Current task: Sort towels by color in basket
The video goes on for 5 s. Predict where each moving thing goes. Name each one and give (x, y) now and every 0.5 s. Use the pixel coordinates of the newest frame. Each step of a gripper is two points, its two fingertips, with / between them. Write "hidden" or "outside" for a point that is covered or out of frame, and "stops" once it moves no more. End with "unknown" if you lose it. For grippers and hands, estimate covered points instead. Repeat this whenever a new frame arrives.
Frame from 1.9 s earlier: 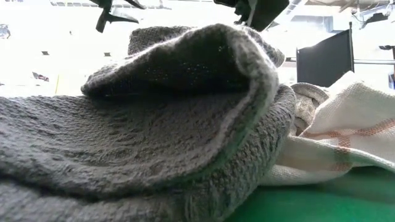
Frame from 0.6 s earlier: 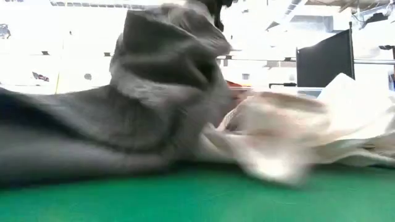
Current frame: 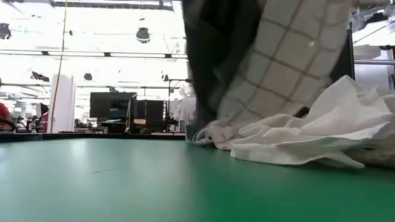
dark gray towel: (219, 55) (191, 73) (193, 73) (194, 72) (177, 63) (158, 89) (145, 112) (143, 116) stops
white plaid towel: (281, 65) (272, 80) (270, 80) (268, 80) (271, 77) (274, 60) (349, 28) (316, 29) (285, 49) (320, 65) (303, 83)
robot's left gripper: outside outside (176, 5)/outside outside outside outside outside outside outside outside outside
robot's right gripper: outside outside outside outside outside outside outside outside outside outside (288, 34)/(288, 34)

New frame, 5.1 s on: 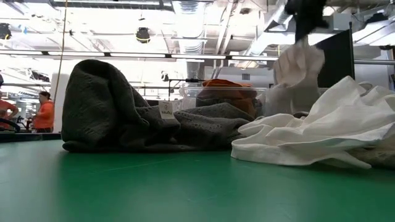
white plaid towel: (299, 86) (302, 104) (302, 109) (302, 108) (302, 108) (302, 108) (302, 108) stops
robot's right gripper: (290, 51)/(291, 51) (299, 107)/(300, 107) (296, 126)/(303, 127) (298, 91)/(309, 90) (295, 97)/(304, 94) (297, 105)/(300, 102) (299, 102)/(299, 102) (281, 99)/(282, 99) (287, 129)/(290, 129) (282, 95)/(291, 99) (273, 56)/(275, 69)

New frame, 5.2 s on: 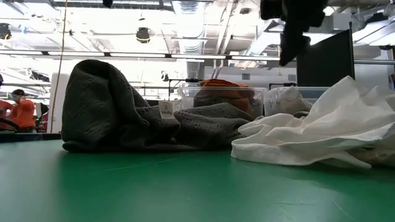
plain white cloth: (324, 128) (318, 131) (291, 100) (260, 33) (277, 15) (304, 59) (317, 88) (323, 99) (325, 104) (327, 105) (328, 105)
robot's right gripper: (274, 54)/(274, 70) (334, 157)/(329, 152) (270, 106)/(271, 107) (244, 9)/(244, 11) outside (300, 56)/(301, 55) (303, 88)/(303, 87) (301, 99)/(302, 99) (293, 125)/(294, 125) (294, 115)/(299, 114) (295, 84)/(305, 85)

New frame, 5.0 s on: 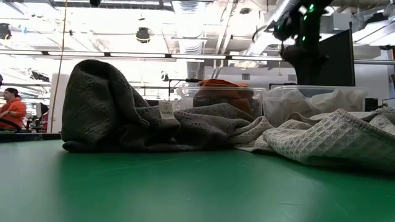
light gray towel: (327, 126) (327, 126) (327, 126) (327, 126) (325, 126) (286, 74) (263, 19) (306, 45) (294, 67) (302, 81) (310, 94)
off-white waffle towel: (336, 141) (336, 141) (336, 141) (336, 141) (335, 141) (330, 143) (324, 144) stops
robot's right gripper: (295, 87)/(305, 88) (270, 32)/(280, 44) (274, 72)/(286, 80) (331, 116)/(342, 107) (298, 141)/(304, 138) (265, 68)/(265, 68) outside outside (301, 44)/(301, 44) (305, 75)/(305, 74) (300, 104)/(301, 103)

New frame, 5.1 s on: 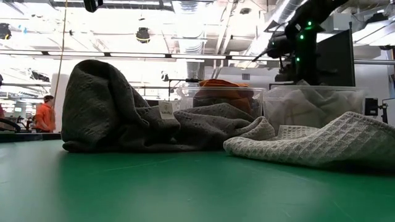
beige textured towel: (254, 134) (254, 134) (254, 134) (254, 134) (254, 134) (254, 134) (256, 134) (273, 92) (292, 54) (299, 44) (281, 65)
robot's right gripper: (300, 107)/(300, 107) (296, 128)/(298, 128) (292, 105)/(301, 106) (285, 61)/(297, 68) (265, 77)/(277, 81) (248, 123)/(259, 122) (250, 133)/(250, 133) (265, 43)/(265, 43) outside outside (284, 26)/(284, 26)

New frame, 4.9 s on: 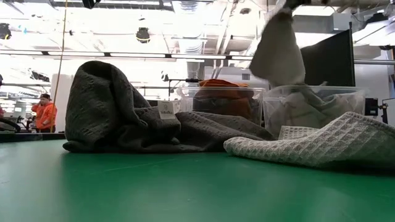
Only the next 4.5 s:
beige textured towel: (280, 57) (306, 73) (304, 93) (303, 103) (305, 105) (306, 102) (306, 102) (306, 102) (306, 102) hidden
off-white waffle towel: (324, 144) (324, 144) (324, 144) (324, 144) (324, 144) (324, 144) (324, 144) (324, 144) (324, 144) (304, 121)
robot's right gripper: (278, 14)/(279, 14) (320, 55)/(321, 55) (293, 96)/(294, 95) (289, 126)/(290, 127) (284, 121)/(291, 124) (287, 78)/(300, 83) (281, 56)/(287, 69) (285, 119)/(294, 121) (281, 139)/(284, 139) (270, 87)/(270, 87)

